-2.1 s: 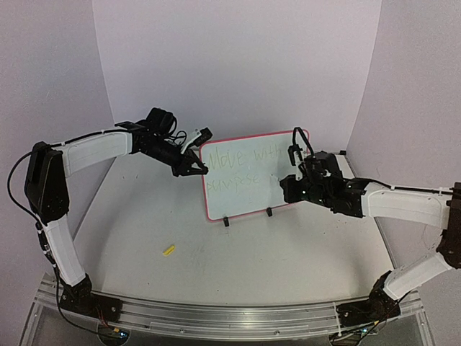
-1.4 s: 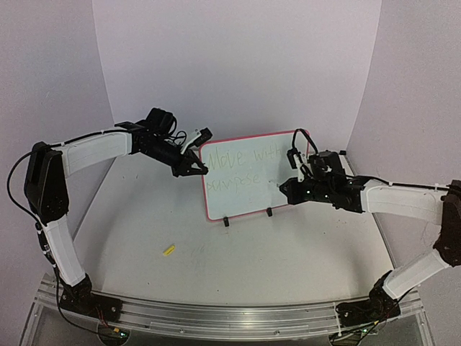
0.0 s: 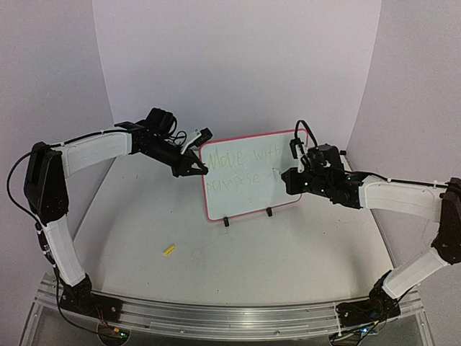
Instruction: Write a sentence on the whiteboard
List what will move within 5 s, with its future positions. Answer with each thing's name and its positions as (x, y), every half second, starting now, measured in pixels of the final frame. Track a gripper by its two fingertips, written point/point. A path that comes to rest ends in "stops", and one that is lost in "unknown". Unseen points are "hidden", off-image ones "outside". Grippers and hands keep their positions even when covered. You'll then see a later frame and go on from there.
white marker pen: (284, 176) (285, 179) (285, 186) (287, 182) (290, 179) (286, 180) (288, 180) (289, 180) (289, 178) stops
right gripper: (281, 177)/(283, 174) (282, 180)/(284, 177) (282, 187)/(284, 184) (285, 183)/(286, 180) (287, 180)/(289, 177) (284, 181)/(286, 178) (286, 181)/(288, 178) (287, 181)/(289, 178) (287, 178)/(288, 175) stops

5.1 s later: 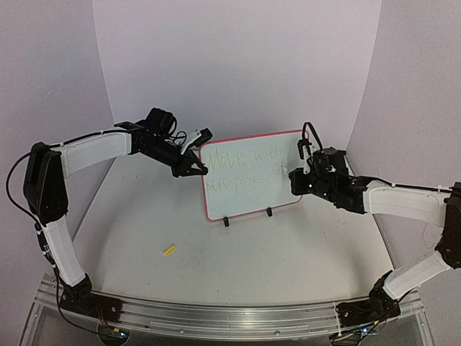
white marker pen: (291, 175) (291, 179) (292, 180) (293, 180) (294, 180) (296, 176) (300, 173) (300, 177) (298, 182) (298, 180) (308, 176)
right gripper: (289, 176)/(291, 173) (289, 180)/(291, 177) (290, 180)/(292, 177) (291, 180)/(293, 177) (292, 180)/(294, 177) (293, 176)/(295, 173) (298, 173)/(300, 171) (297, 177)/(299, 175) (295, 182)/(297, 179) (296, 180)/(298, 177) (305, 177)/(308, 174)

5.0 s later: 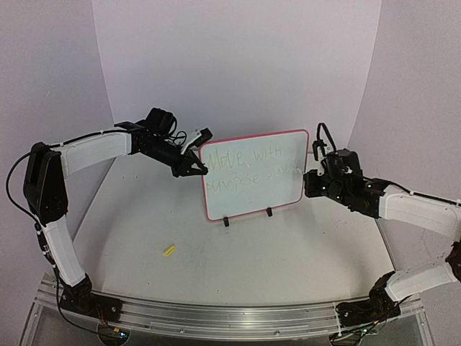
white marker pen: (305, 177) (309, 184) (310, 193) (310, 203) (297, 223) (294, 222) (289, 212) (285, 201) (274, 197) (257, 222) (249, 238)
yellow marker cap: (169, 250) (169, 250) (169, 250) (169, 250) (169, 250) (169, 250) (170, 250) (171, 250) (171, 232) (193, 241) (208, 257)
left gripper: (207, 172)/(207, 169) (197, 184)/(197, 180) (186, 197)/(186, 193) (176, 210)/(175, 207) (173, 237)/(172, 233) (174, 253)/(170, 249) (173, 253)/(170, 249) (172, 254)/(169, 249) (171, 237)/(169, 233) (192, 246)/(190, 241) (205, 260)/(204, 256)
right gripper: (303, 177)/(305, 174) (307, 186)/(308, 182) (308, 195)/(309, 192) (308, 205)/(309, 202) (295, 225)/(296, 221) (292, 224)/(292, 221) (287, 214)/(288, 210) (283, 203)/(283, 200) (273, 199)/(273, 195) (258, 224)/(257, 220) (251, 239)/(249, 234)

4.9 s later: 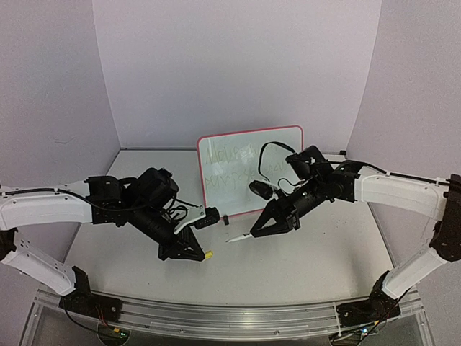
white marker pen: (250, 235) (245, 245) (242, 249) (240, 250) (238, 251) (237, 252) (236, 252) (236, 252) (238, 252) (237, 251) (237, 246)
yellow marker cap: (207, 256) (210, 258) (212, 261) (213, 262) (214, 261) (215, 261) (216, 260) (218, 261) (220, 260) (220, 260) (216, 258)
left gripper: (204, 259)/(203, 255) (206, 262)/(206, 258) (208, 264)/(208, 260) (209, 265)/(209, 261) (210, 265)/(210, 261) (212, 265)/(212, 260) (213, 265)/(213, 260) (215, 265)/(215, 260) (218, 264)/(218, 259) (217, 264)/(217, 260) (214, 262)/(213, 258)
right gripper: (252, 236)/(250, 231) (248, 247)/(245, 242) (245, 251)/(243, 246) (243, 252)/(241, 247) (242, 253)/(239, 248) (239, 253)/(236, 249) (237, 254)/(234, 249) (237, 254)/(234, 250) (237, 255)/(234, 251) (237, 253)/(234, 248) (266, 220)/(258, 213)

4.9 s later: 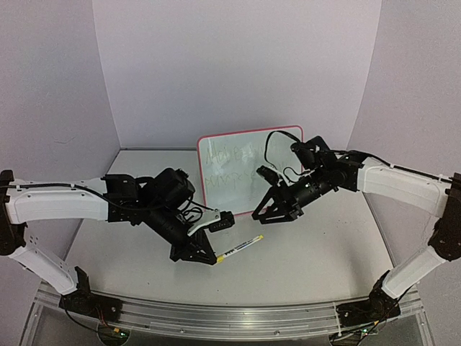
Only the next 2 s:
white marker pen: (241, 247) (213, 239) (195, 235) stops
yellow marker cap: (218, 259) (198, 252) (185, 247) stops
left gripper: (215, 263)/(215, 259) (205, 256)/(201, 250) (182, 234)/(180, 227) (145, 200)/(145, 191) (124, 190)/(120, 173)
right gripper: (261, 223)/(253, 216) (297, 205)/(290, 197) (331, 193)/(328, 184) (350, 196)/(352, 188) (350, 203)/(354, 195)

